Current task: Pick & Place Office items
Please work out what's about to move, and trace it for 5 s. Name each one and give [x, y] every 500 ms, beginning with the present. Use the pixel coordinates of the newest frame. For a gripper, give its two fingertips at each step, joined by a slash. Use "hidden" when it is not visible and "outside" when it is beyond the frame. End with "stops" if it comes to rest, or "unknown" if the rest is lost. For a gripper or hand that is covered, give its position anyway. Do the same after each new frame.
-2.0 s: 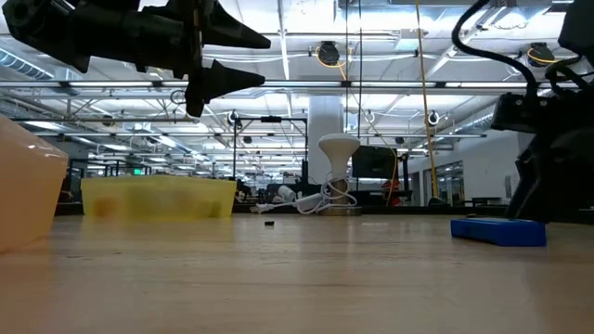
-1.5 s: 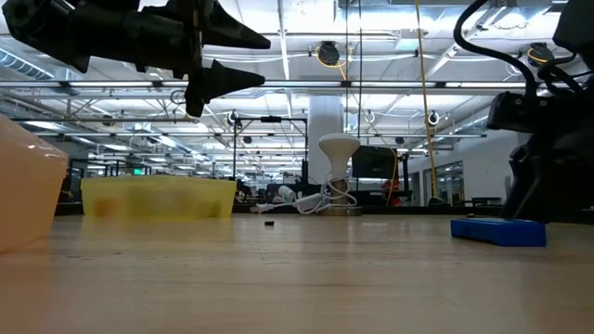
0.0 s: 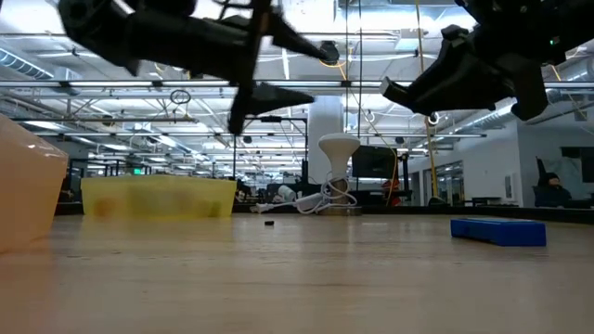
small dark grey box: [397, 93] [397, 93] [397, 93] [392, 86] [368, 53] [306, 24] [236, 12] hidden hidden hidden hidden
orange plastic bin: [24, 185] [24, 185] [24, 185] [24, 185] [24, 185] [24, 185] [24, 185] [24, 185] [24, 185] [35, 187] [49, 190]
robot's left gripper: [311, 102]/[325, 63] [378, 101]/[399, 61] [386, 101]/[409, 63] [391, 95]/[400, 81] [370, 69]/[376, 61] [284, 38]/[287, 30] [187, 30]/[186, 18] [165, 16]/[162, 3] outside outside outside
robot's right gripper: [414, 105]/[409, 95] [414, 103]/[408, 94] [414, 104]/[409, 95] [414, 104]/[409, 95] [414, 104]/[409, 95] [417, 89]/[412, 85] stops

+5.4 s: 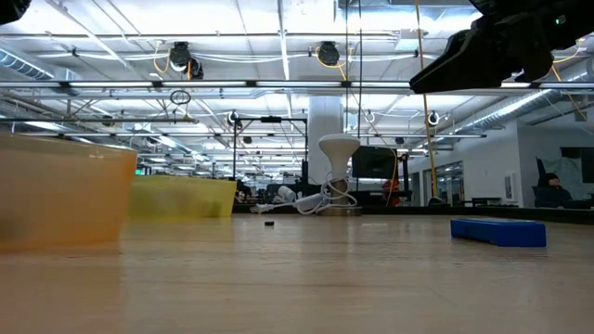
blue box: [498, 232] [498, 232] [498, 232] [498, 232] [498, 232] [498, 232] [498, 232] [498, 232] [498, 232] [459, 229] [433, 224]
robot's left gripper: outside outside outside outside outside outside [257, 20]/outside [349, 95]/[361, 70] [355, 85]/[366, 62] [354, 86]/[364, 67] [353, 91]/[363, 69]
robot's right gripper: [416, 87]/[412, 84] [416, 87]/[412, 84] [418, 87]/[412, 85] [418, 87]/[412, 84] [418, 87]/[412, 84] [415, 81]/[410, 79] [419, 25]/[409, 33] [475, 84]/[449, 92] [505, 201]/[474, 194] [470, 210]/[441, 190] [467, 175]/[437, 182]

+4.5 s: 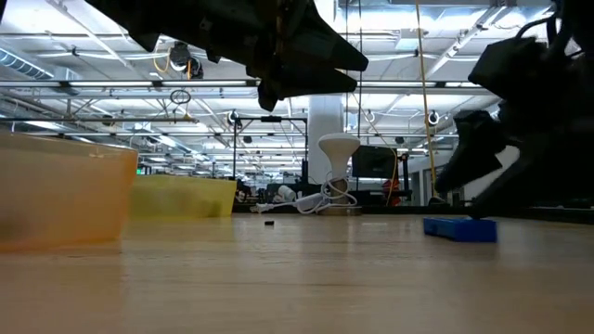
blue box: [459, 229] [433, 224] [413, 222] [396, 220] [394, 220] [392, 220] [392, 220] [396, 220] [401, 221] [393, 220] [388, 197]
robot's right gripper: [470, 210]/[441, 190] [467, 175]/[437, 182] [500, 233]/[477, 229] [431, 201]/[436, 205] [405, 219]/[412, 212] [411, 217]/[414, 212] [411, 215]/[411, 213] [415, 198]/[410, 190] [413, 211]/[415, 204] [415, 231]/[417, 224] [418, 224]/[415, 217]

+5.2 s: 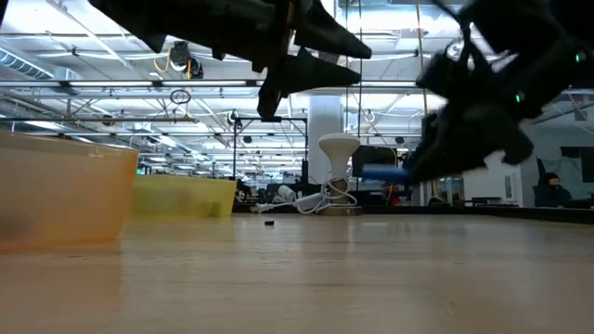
blue box: [389, 173] [402, 102] [399, 82] [392, 73] [390, 67] [393, 73] [394, 75] stops
robot's left gripper: [358, 80]/[368, 58] [362, 71]/[373, 41] [348, 90]/[371, 42] [347, 90]/[369, 45] [368, 99]/[391, 54] [375, 90]/[393, 52] [382, 80]/[394, 53] [383, 78]/[392, 56] [382, 83]/[392, 61] stops
robot's right gripper: [409, 185]/[405, 180] [416, 105]/[411, 99] [418, 87]/[412, 80] [410, 89]/[403, 82] [407, 83]/[402, 76] [411, 90]/[405, 82] stops

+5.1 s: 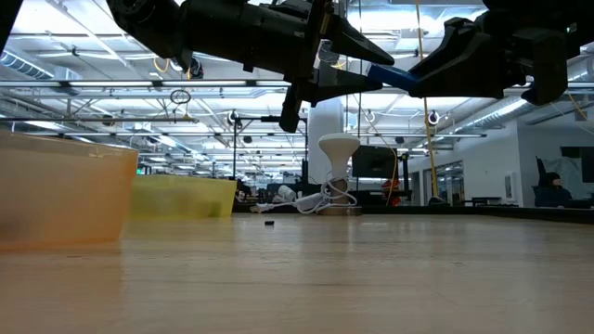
blue box: [395, 78] [395, 78] [395, 78] [395, 78] [295, 59] [195, 39] [135, 28] hidden hidden hidden hidden
robot's left gripper: [381, 84]/[391, 63] [381, 84]/[391, 63] [381, 84]/[391, 63] [384, 78]/[389, 66] [377, 68]/[381, 58] [276, 25]/[280, 14] [71, 29]/[73, 17] outside outside outside outside
robot's right gripper: [411, 91]/[405, 84] [411, 91]/[405, 84] [411, 91]/[405, 84] [411, 92]/[405, 84] [423, 68]/[414, 73] [441, 56]/[430, 67] stops

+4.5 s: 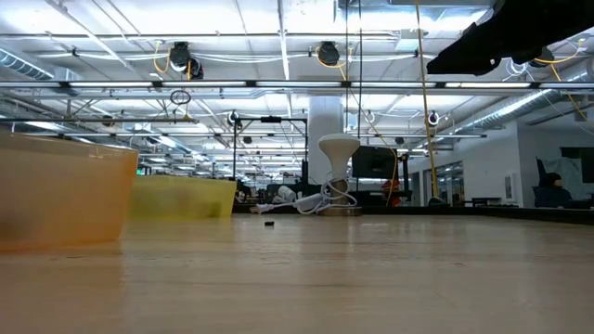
robot's left gripper: outside outside outside outside outside outside [159, 10]/outside [148, 36]/[140, 14] stops
robot's right gripper: [441, 58]/[429, 68] [440, 57]/[429, 67] [440, 56]/[429, 66] [440, 56]/[429, 66] [440, 56]/[429, 66] [440, 57]/[429, 67] [440, 58]/[429, 67] [439, 56]/[429, 66] [472, 27]/[446, 46] [468, 24]/[446, 44] [460, 54]/[449, 68]

